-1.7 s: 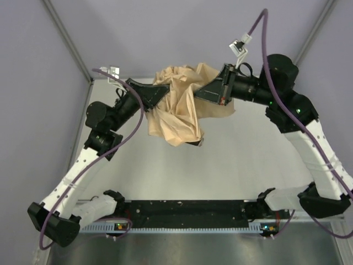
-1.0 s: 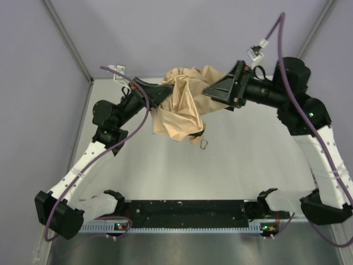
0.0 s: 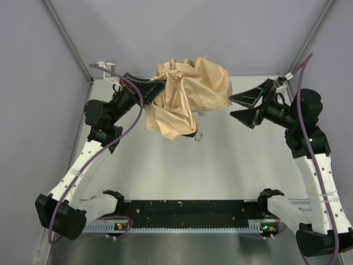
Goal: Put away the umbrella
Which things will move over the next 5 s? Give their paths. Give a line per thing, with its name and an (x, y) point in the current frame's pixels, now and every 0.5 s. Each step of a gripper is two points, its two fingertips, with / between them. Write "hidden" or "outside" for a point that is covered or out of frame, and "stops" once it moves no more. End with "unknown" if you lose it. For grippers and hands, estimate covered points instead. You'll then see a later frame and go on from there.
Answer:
beige and black folding umbrella: (186, 96) (189, 97) (189, 89) (177, 84) (179, 90) (182, 94) (179, 100) (177, 104) (180, 103) (186, 102) (185, 97)
robot's left gripper: (166, 81)/(166, 81) (167, 81)/(167, 82) (164, 71)/(165, 71) (158, 66)/(158, 66) (156, 69)/(156, 69) (159, 72)/(159, 72) (165, 77)/(165, 77) (172, 80)/(172, 80) (184, 80)/(184, 80) (192, 83)/(192, 83) (191, 80)/(191, 80)
robot's right gripper: (229, 98)/(230, 112) (225, 89)/(224, 96) (206, 81)/(205, 81) (162, 99)/(162, 107) (198, 107)/(200, 112) (226, 91)/(239, 92) (191, 103)/(205, 94) (174, 104)/(188, 92) (172, 106)/(186, 95) (177, 106)/(190, 95) (179, 99)/(181, 97)

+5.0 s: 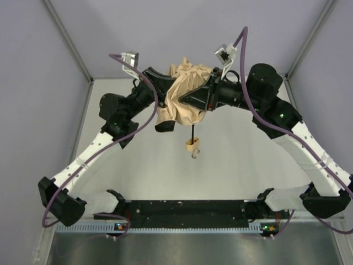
beige and black folding umbrella: (185, 97) (181, 114) (196, 131) (202, 140) (198, 144) (197, 146) (195, 146) stops
robot's left gripper: (191, 80)/(191, 81) (179, 89)/(184, 91) (162, 87)/(170, 87) (169, 117)/(175, 116) (164, 143)/(174, 139) (160, 151)/(172, 146) (159, 164)/(159, 164) (155, 155)/(161, 153) (186, 126)/(190, 124) (189, 131)/(189, 131) (183, 131)/(183, 131)
robot's right gripper: (179, 99)/(181, 97) (184, 113)/(187, 111) (189, 120)/(189, 120) (188, 131)/(188, 131) (179, 141)/(183, 140) (175, 138)/(187, 137) (195, 133)/(205, 133) (199, 134)/(209, 139) (199, 130)/(205, 137) (198, 133)/(203, 139) (202, 143)/(202, 143)

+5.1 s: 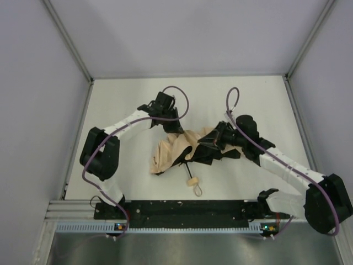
beige and black folding umbrella: (194, 148) (194, 149) (194, 149) (194, 150) (194, 150) (193, 152) (191, 152) (189, 152) (187, 154) (187, 156) (187, 157)
robot's left gripper: (182, 131)/(182, 131) (163, 126)/(170, 122) (160, 154)/(168, 149) (165, 149)/(178, 142) (165, 155)/(165, 155) (160, 158)/(160, 158) (157, 162)/(157, 162) (157, 162)/(157, 162) (152, 154)/(166, 147) (160, 155)/(172, 148) (162, 170)/(162, 170)
robot's right gripper: (199, 141)/(199, 141) (176, 147)/(176, 147) (171, 159)/(176, 162) (184, 146)/(193, 147) (175, 143)/(190, 142) (175, 153)/(194, 151) (172, 161)/(189, 156) (176, 161)/(181, 159) (187, 157)/(187, 157) (186, 157)/(186, 157) (176, 163)/(191, 155)

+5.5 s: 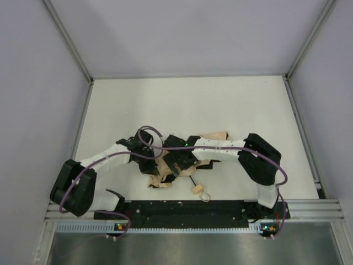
beige and black folding umbrella: (188, 158) (186, 159) (188, 160) (188, 160) (189, 158) (191, 144) (186, 131) (182, 125) (183, 124) (182, 125) (183, 122)
robot's left gripper: (158, 174)/(158, 174) (156, 171)/(159, 170) (155, 166)/(169, 157) (166, 160)/(177, 150) (175, 148)/(175, 148) (178, 132)/(179, 131) (175, 119)/(176, 118) (171, 112)/(171, 112) (170, 112)/(171, 112) (171, 111)/(172, 110) (174, 106)/(174, 106)
robot's right gripper: (178, 174)/(193, 163) (182, 168)/(184, 167) (186, 169)/(188, 167) (185, 169)/(188, 167) (187, 166)/(189, 164) (182, 155)/(194, 146) (189, 130)/(204, 120) (180, 121)/(196, 113) (190, 122)/(208, 110) (172, 129)/(188, 114) (171, 124)/(189, 110)

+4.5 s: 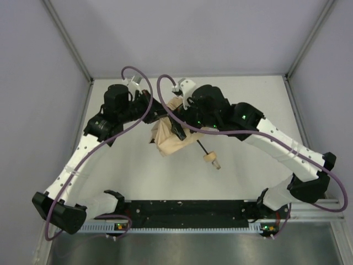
beige and black folding umbrella: (181, 125) (183, 122) (186, 121) (184, 122) (181, 122) (181, 124) (182, 127) (183, 131) (194, 121) (224, 90) (227, 122)
robot's left gripper: (171, 111)/(172, 111) (174, 106)/(174, 106) (174, 107)/(174, 107) (174, 107)/(175, 107) (177, 105)/(178, 104) (168, 107)/(177, 102) (155, 114)/(167, 111) (171, 129)/(174, 128) (159, 129)/(168, 127) (156, 123)/(164, 120) (148, 151)/(155, 144)
robot's right gripper: (172, 130)/(188, 116) (171, 123)/(189, 109) (172, 124)/(189, 110) (173, 124)/(181, 116) (175, 121)/(182, 115) (167, 129)/(173, 125) (173, 130)/(177, 127) (180, 124)/(184, 123) (195, 115)/(197, 114) (221, 83)/(228, 80) (211, 120)/(216, 116)

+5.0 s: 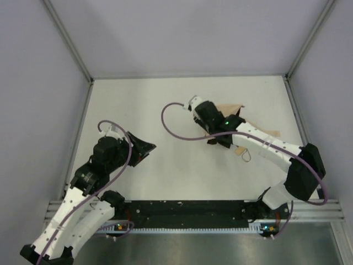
beige and black folding umbrella: (227, 125) (209, 154) (197, 164) (195, 167) (191, 155) (193, 142) (195, 118) (202, 92) (201, 95) (203, 94) (210, 86)
robot's left gripper: (148, 153)/(155, 145) (152, 160)/(158, 148) (163, 163)/(169, 150) (166, 166)/(171, 155) (172, 165)/(180, 155) (184, 148)/(184, 148) (177, 134)/(180, 132) (168, 133)/(177, 125) (187, 122)/(190, 119) (182, 88)/(182, 88) (172, 109)/(179, 102)
robot's right gripper: (210, 124)/(215, 119) (193, 161)/(197, 157) (179, 172)/(181, 169) (177, 172)/(179, 170) (175, 148)/(179, 147) (182, 142)/(185, 141) (185, 122)/(188, 123) (199, 73)/(202, 74) (200, 92)/(202, 93) (196, 98)/(198, 99) (192, 93)/(195, 94)

